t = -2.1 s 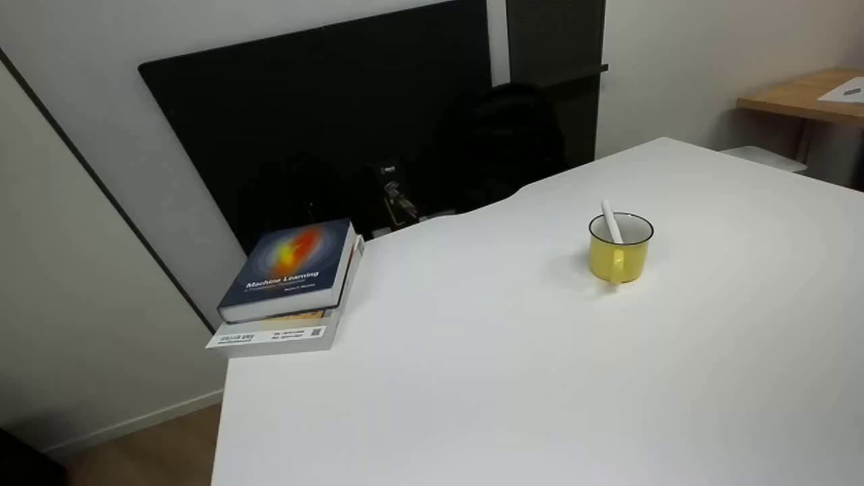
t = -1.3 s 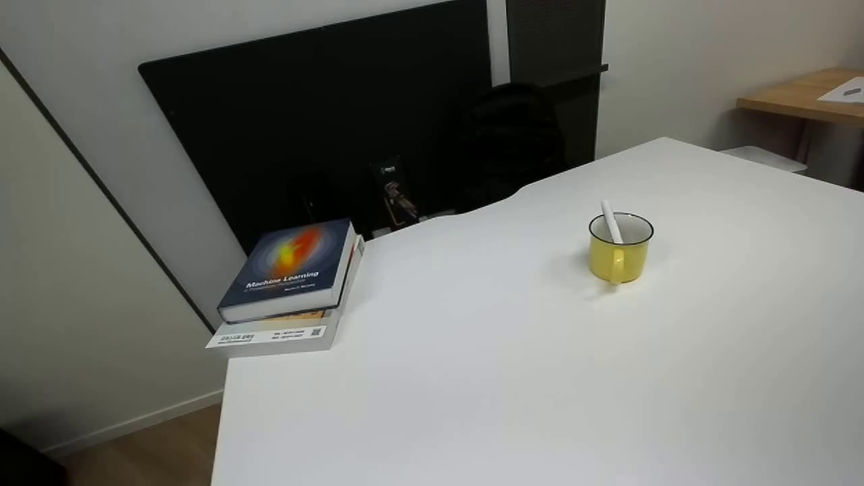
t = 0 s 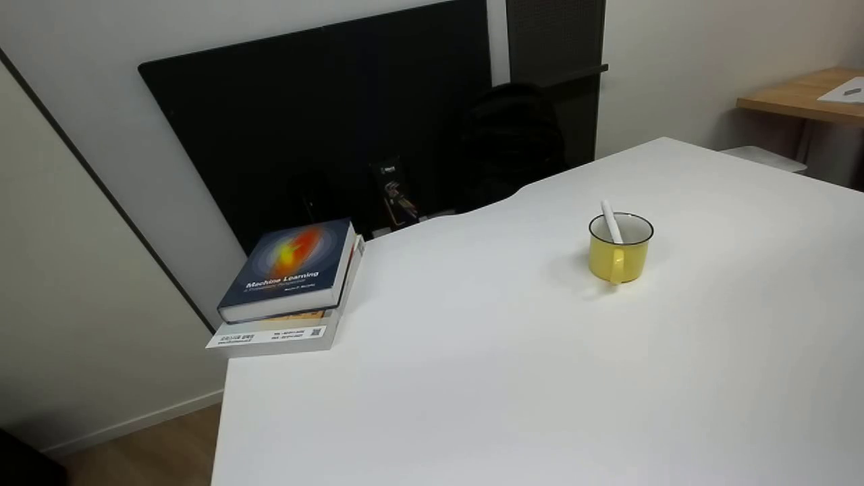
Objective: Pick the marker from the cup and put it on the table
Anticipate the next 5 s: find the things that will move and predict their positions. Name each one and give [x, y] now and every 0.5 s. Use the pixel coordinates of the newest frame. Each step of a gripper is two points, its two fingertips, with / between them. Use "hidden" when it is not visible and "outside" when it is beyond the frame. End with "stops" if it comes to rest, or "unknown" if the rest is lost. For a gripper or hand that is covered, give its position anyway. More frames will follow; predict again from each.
gripper: outside outside outside outside outside outside outside/[837, 92] [846, 145]/[802, 169] [839, 157]/[797, 181] [834, 148]/[792, 172] [794, 121]/[757, 144]

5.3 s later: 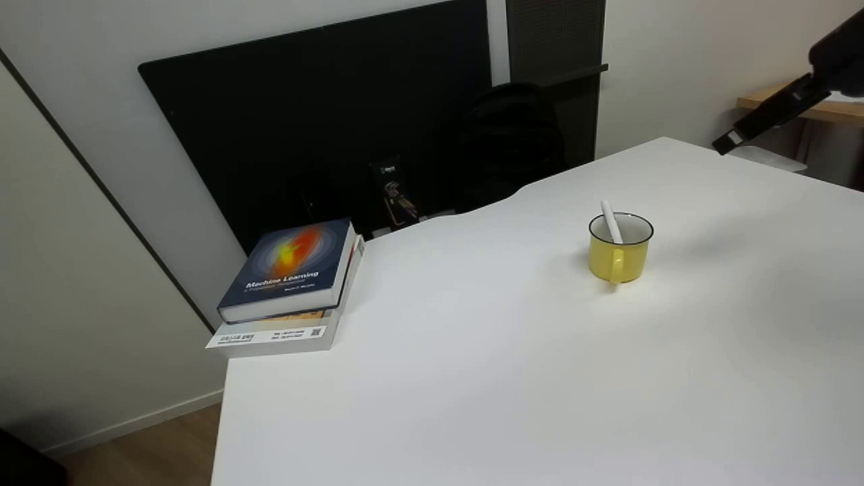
white marker with purple cap: [616, 235] [616, 235] [616, 235] [616, 235] [616, 235] [616, 235] [616, 235] [618, 221] [617, 190] [641, 182] [705, 202]
gripper: [755, 128]/[720, 149] [681, 147]/[652, 165] [639, 169]/[611, 182] [632, 185]/[601, 193] [618, 202]/[587, 209] [602, 215]/[579, 221] [593, 217]/[586, 220] [592, 201]/[589, 202] [590, 171]/[587, 172] [600, 157]/[597, 158] [664, 175]/[661, 176]

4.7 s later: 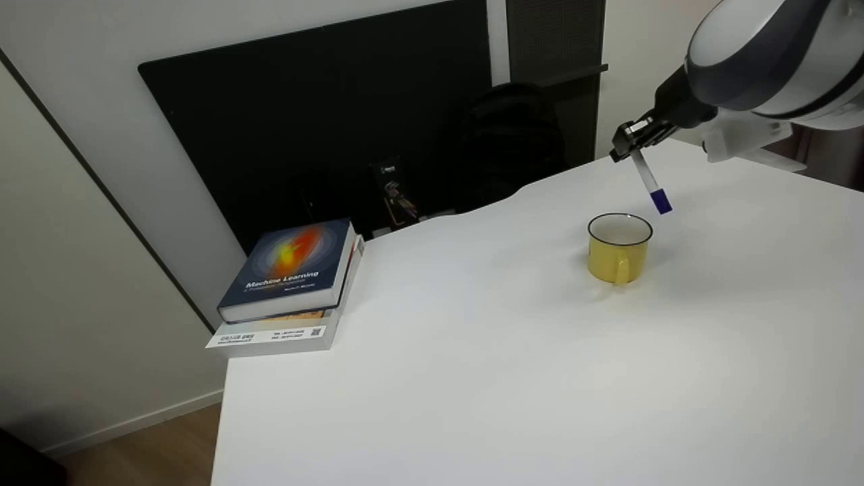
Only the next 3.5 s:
white marker with purple cap: [649, 180] [732, 213] [808, 242] [843, 266] [837, 285] [822, 305] [814, 312] [814, 312]
gripper: [618, 159]/[615, 160] [686, 190]/[683, 191] [755, 236]/[752, 237] [786, 248]/[783, 249] [783, 276]/[780, 277] [775, 285]/[765, 289] [756, 255]/[726, 267] [727, 196]/[693, 213]

